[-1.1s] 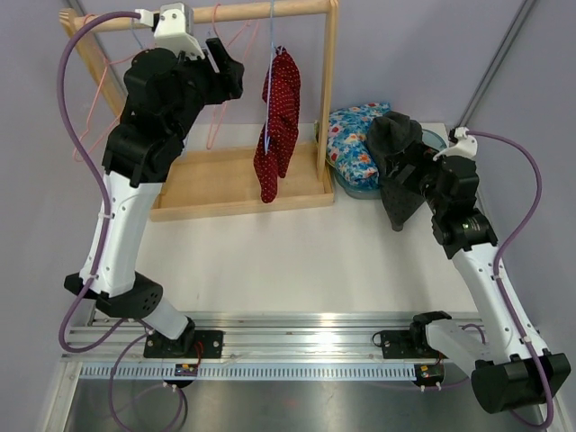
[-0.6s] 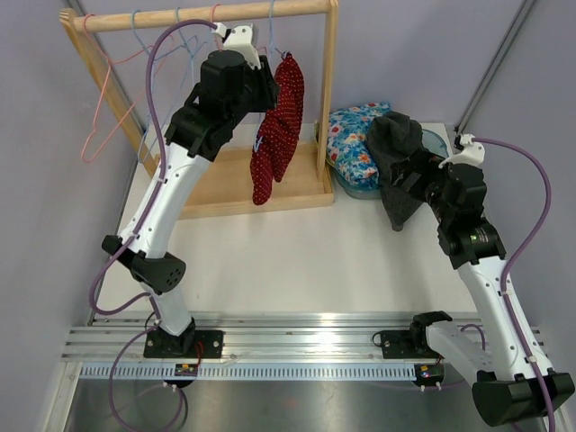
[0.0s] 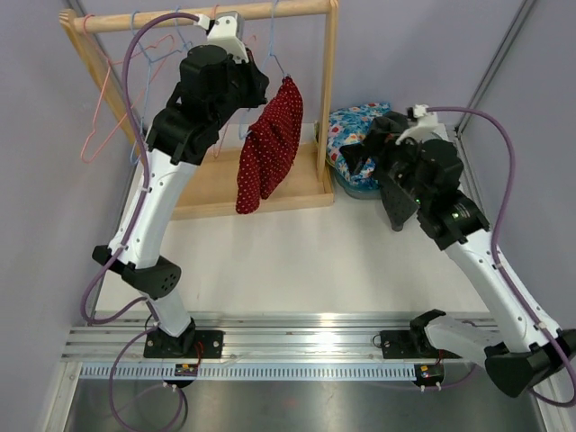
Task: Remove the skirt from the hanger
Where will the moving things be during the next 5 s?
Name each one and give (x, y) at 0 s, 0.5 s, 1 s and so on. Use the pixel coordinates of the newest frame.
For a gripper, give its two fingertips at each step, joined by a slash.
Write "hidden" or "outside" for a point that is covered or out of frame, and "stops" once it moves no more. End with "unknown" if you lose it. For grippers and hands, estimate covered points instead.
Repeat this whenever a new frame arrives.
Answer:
red polka-dot skirt: (270, 146) (260, 144) (253, 146) (264, 155) (258, 153) (255, 151) (265, 152) (281, 155) (324, 168) (400, 208) (490, 143)
light blue wire hanger: (265, 81) (255, 85) (252, 90) (252, 94) (250, 94) (247, 93) (244, 93) (237, 93) (220, 90) (206, 90) (234, 100)
robot's left gripper: (266, 79)/(266, 79) (256, 77)/(256, 77) (254, 82)/(254, 82) (250, 86)/(251, 86) (249, 84)/(250, 84) (248, 84)/(248, 84) (245, 84)/(245, 84) (232, 81)/(232, 81) (206, 79)/(206, 79) (172, 77)/(172, 77) (219, 94)/(219, 94)
robot's right gripper: (343, 148)/(373, 147) (257, 162)/(287, 149) (250, 158)/(253, 156) (266, 174)/(269, 173) (263, 183)/(278, 178) (259, 185)/(278, 178) (265, 185)/(265, 185) (298, 243)/(298, 243) (395, 179)/(395, 179) (472, 157)/(472, 157) (425, 62)/(425, 62)

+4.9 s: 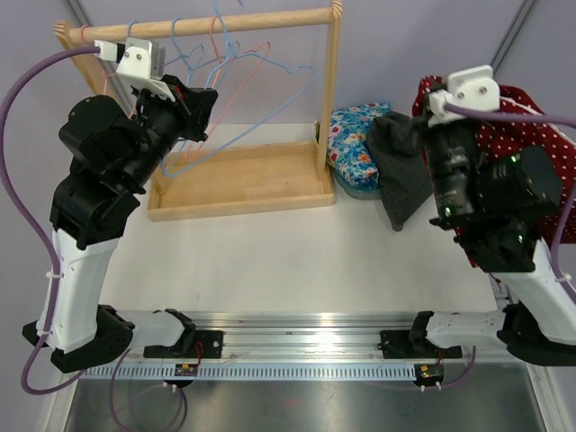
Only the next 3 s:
red polka-dot skirt: (513, 158) (392, 83) (382, 132) (378, 139) (377, 143) (380, 146) (381, 147)
light blue wire hanger: (232, 97) (243, 110) (247, 110) (253, 86) (267, 81) (282, 84) (281, 87)
robot's left gripper: (214, 90)/(214, 90) (228, 107)/(228, 107) (232, 110)/(232, 110) (242, 85)/(242, 85) (261, 71)/(261, 71) (215, 134)/(249, 138) (161, 216)/(195, 214)
robot's right gripper: (427, 79)/(427, 79) (479, 3)/(479, 3) (398, 112)/(398, 112) (359, 178)/(385, 184) (355, 185)/(381, 190) (363, 181)/(389, 180) (377, 211)/(402, 208)

